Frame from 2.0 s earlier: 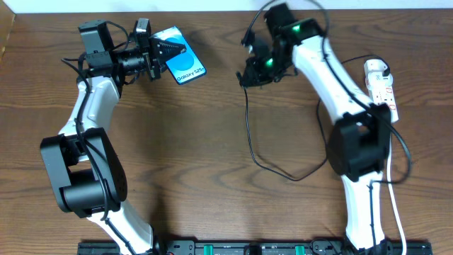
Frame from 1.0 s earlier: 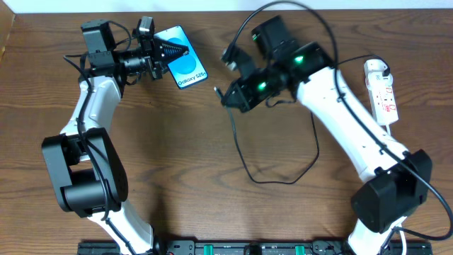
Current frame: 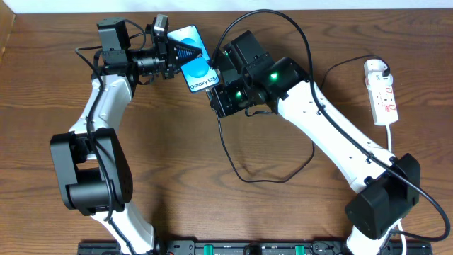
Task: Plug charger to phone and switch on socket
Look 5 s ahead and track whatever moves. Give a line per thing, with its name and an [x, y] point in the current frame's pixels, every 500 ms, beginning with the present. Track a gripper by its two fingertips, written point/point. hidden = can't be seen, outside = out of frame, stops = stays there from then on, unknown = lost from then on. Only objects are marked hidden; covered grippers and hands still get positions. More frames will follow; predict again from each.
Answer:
blue-screen smartphone: [193, 59] [193, 59] [193, 58] [192, 58] [191, 58] [190, 57] [195, 59] [199, 69] [223, 81] [228, 80] [223, 92]
black charger cable: [285, 124] [285, 124] [284, 124] [284, 123] [283, 122] [283, 122] [285, 124] [286, 128] [295, 135] [298, 134] [297, 139]
robot's left gripper: [200, 52]/[200, 51] [200, 51]/[200, 51] [200, 51]/[200, 51] [199, 51]/[199, 50] [198, 50]/[198, 50] [197, 50]/[197, 50] [202, 53]/[202, 52] [205, 61]/[205, 61] [230, 76]/[230, 76] [232, 77]/[232, 76] [224, 87]/[225, 86]
robot's right gripper: [213, 105]/[213, 105] [212, 105]/[212, 105] [212, 104]/[212, 104] [212, 102]/[212, 102] [210, 98]/[210, 98] [210, 98]/[210, 98] [213, 105]/[221, 103] [247, 84]/[266, 81] [269, 79]/[290, 78] [273, 79]/[295, 78] [276, 78]/[299, 78]

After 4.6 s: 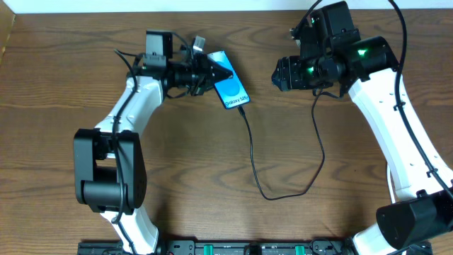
blue-screen smartphone: [228, 79] [222, 95] [226, 107] [226, 112] [226, 112] [226, 112] [226, 113] [224, 114] stops
black charger cable: [298, 133] [297, 141] [297, 145] stops
robot's left gripper: [230, 73]/[231, 73] [225, 92]/[226, 91] [230, 104]/[231, 104] [231, 110]/[232, 109] [232, 106]/[233, 106] [232, 110]/[233, 110] [230, 110]/[234, 109] [225, 115]/[235, 111] [218, 117]/[230, 114] [209, 117]/[222, 115] [193, 117]/[209, 116]
robot's right gripper: [274, 79]/[296, 78] [277, 78]/[300, 78] [278, 80]/[301, 80] [278, 86]/[301, 86] stops

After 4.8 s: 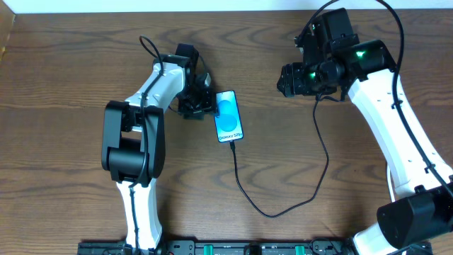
robot's left gripper: [203, 117]/[217, 115] [182, 103]/[199, 102] [168, 80]/[191, 79] [152, 78]/[185, 77] [145, 78]/[183, 78] stops
robot's right gripper: [279, 86]/[302, 85] [279, 87]/[302, 86] [279, 87]/[302, 85] [285, 84]/[298, 83] [339, 71]/[339, 71] [401, 63]/[401, 63] [401, 80]/[401, 80] [398, 84]/[398, 84] [391, 86]/[391, 86] [389, 87]/[389, 87] [389, 89]/[389, 89]

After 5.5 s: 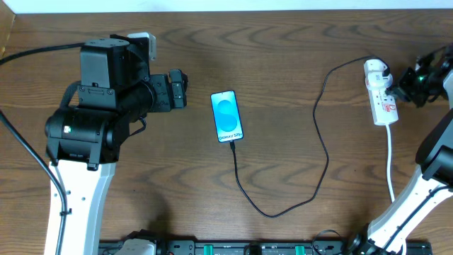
robot's right gripper: [388, 90]/[388, 90] [403, 90]/[403, 90] [405, 77]/[405, 77] [397, 78]/[397, 78] [391, 85]/[391, 85] [390, 86]/[390, 86] [390, 86]/[390, 86] [388, 90]/[388, 90] [389, 89]/[389, 89] [401, 75]/[401, 75] [424, 72]/[424, 72]

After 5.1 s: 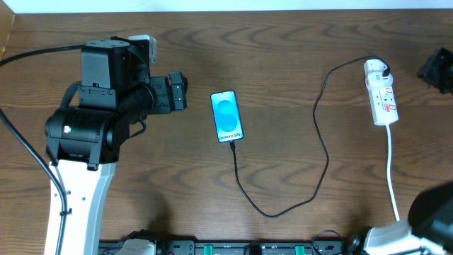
robot's left gripper: [145, 81]/[184, 81] [145, 82]/[184, 81] [145, 82]/[184, 81] [145, 82]/[184, 81] [145, 82]/[184, 81] [145, 82]/[184, 81] [145, 82]/[184, 81] [145, 87]/[184, 86] [143, 85]/[182, 85] [142, 79]/[182, 83] [146, 107]/[183, 112]
robot's right gripper: [419, 67]/[419, 67] [338, 77]/[379, 72] [335, 84]/[378, 79] [333, 75]/[378, 68] [334, 122]/[377, 119] [330, 141]/[369, 138] [326, 145]/[365, 140] stops

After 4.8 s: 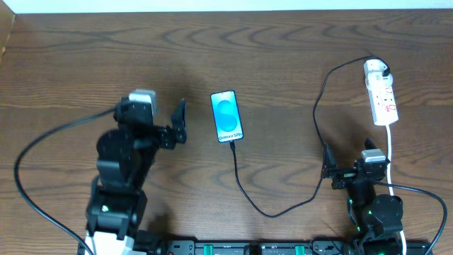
robot's left gripper: [144, 97]/[182, 101] [146, 124]/[181, 129] [146, 139]/[180, 143] [144, 143]/[179, 146] stops

